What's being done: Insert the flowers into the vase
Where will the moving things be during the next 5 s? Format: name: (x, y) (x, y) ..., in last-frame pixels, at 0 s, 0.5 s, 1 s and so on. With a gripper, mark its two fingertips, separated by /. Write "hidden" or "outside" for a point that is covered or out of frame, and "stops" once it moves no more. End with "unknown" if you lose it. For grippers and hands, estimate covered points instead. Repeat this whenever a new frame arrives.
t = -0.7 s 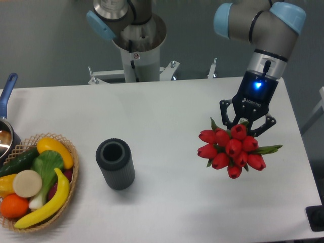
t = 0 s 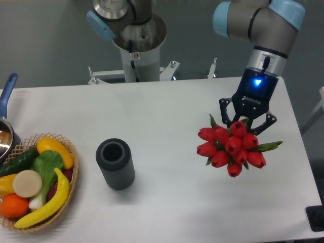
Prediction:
red tulip bouquet: (234, 146) (184, 138) (130, 122) (82, 100) (81, 106) (85, 116) (90, 126) (100, 133) (111, 140) (112, 144) (103, 142)
dark gray ribbed vase: (115, 164) (115, 164) (115, 164) (115, 164) (115, 164) (115, 164) (116, 164) (118, 166) (120, 168) stops
gripper: (240, 148)/(228, 144) (199, 159)/(188, 152) (139, 145)/(130, 136) (83, 121)/(77, 111) (76, 126)/(70, 115) (86, 139)/(79, 129) (104, 149)/(89, 125) (119, 156)/(99, 128) (124, 159)/(104, 133) (135, 162)/(114, 138) (160, 156)/(137, 136)

